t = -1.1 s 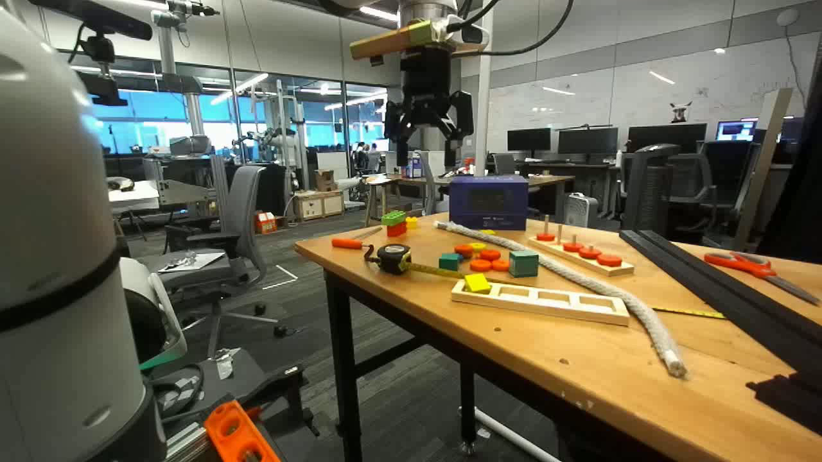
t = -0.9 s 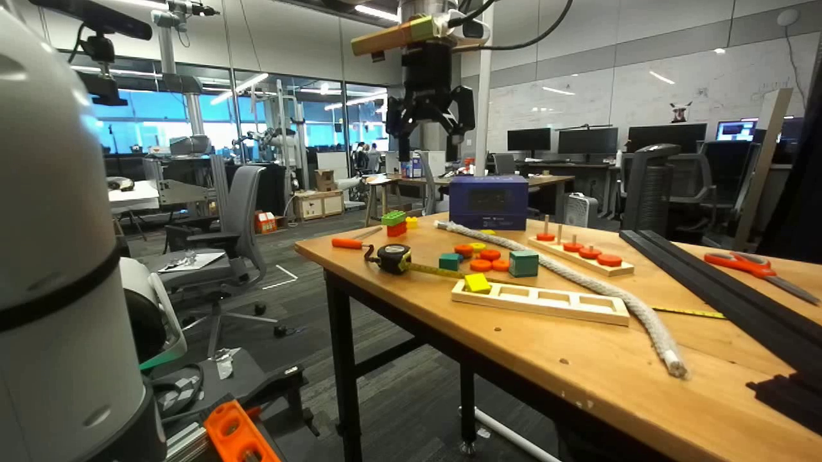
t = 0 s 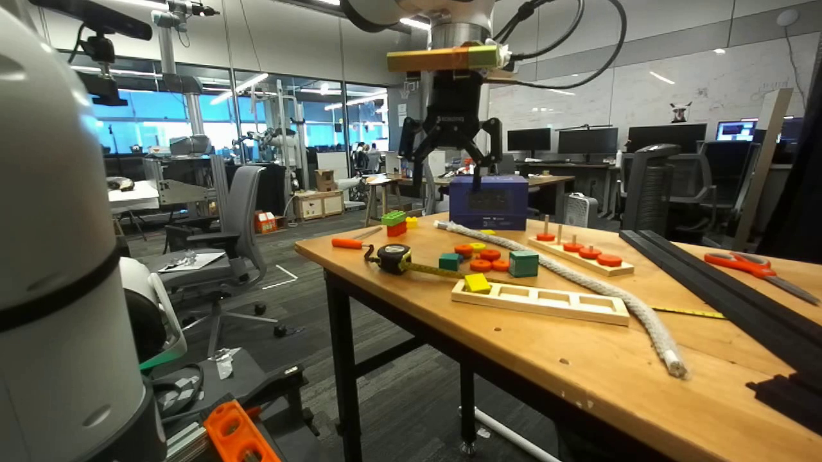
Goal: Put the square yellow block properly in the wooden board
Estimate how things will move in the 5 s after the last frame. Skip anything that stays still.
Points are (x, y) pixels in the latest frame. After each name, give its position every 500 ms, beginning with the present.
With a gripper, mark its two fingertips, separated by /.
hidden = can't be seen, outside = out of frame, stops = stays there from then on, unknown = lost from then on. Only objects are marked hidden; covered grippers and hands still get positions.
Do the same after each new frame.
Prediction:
gripper: (473, 192)/(419, 187) (495, 226)/(434, 215) (490, 251)/(431, 236) (491, 261)/(434, 247) (496, 268)/(442, 258) (508, 280)/(454, 276) (510, 284)/(456, 282) (500, 286)/(471, 285) (496, 283)/(476, 283) (500, 283)/(479, 281) (503, 284)/(481, 281)

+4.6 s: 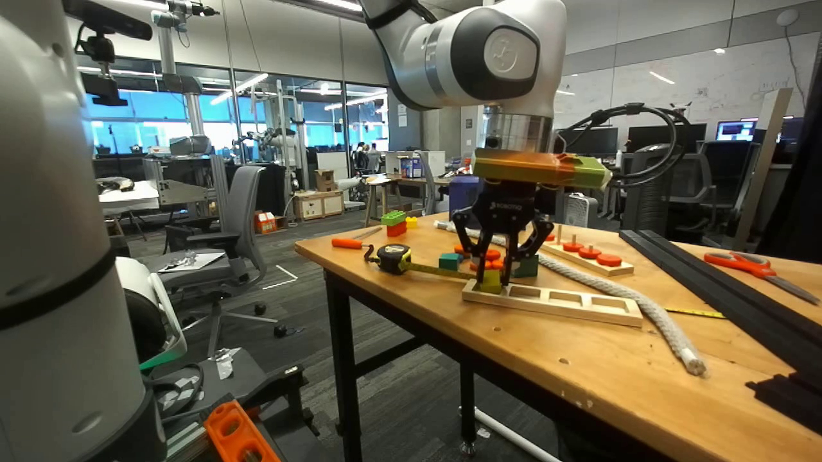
gripper: (502, 284)/(481, 281) (502, 283)/(480, 280) (497, 284)/(475, 280) (498, 283)/(476, 279) (496, 288)/(474, 283) (512, 286)/(457, 273) (528, 244)/(467, 234) (528, 113)/(468, 117) outside outside (395, 3)/(348, 33)

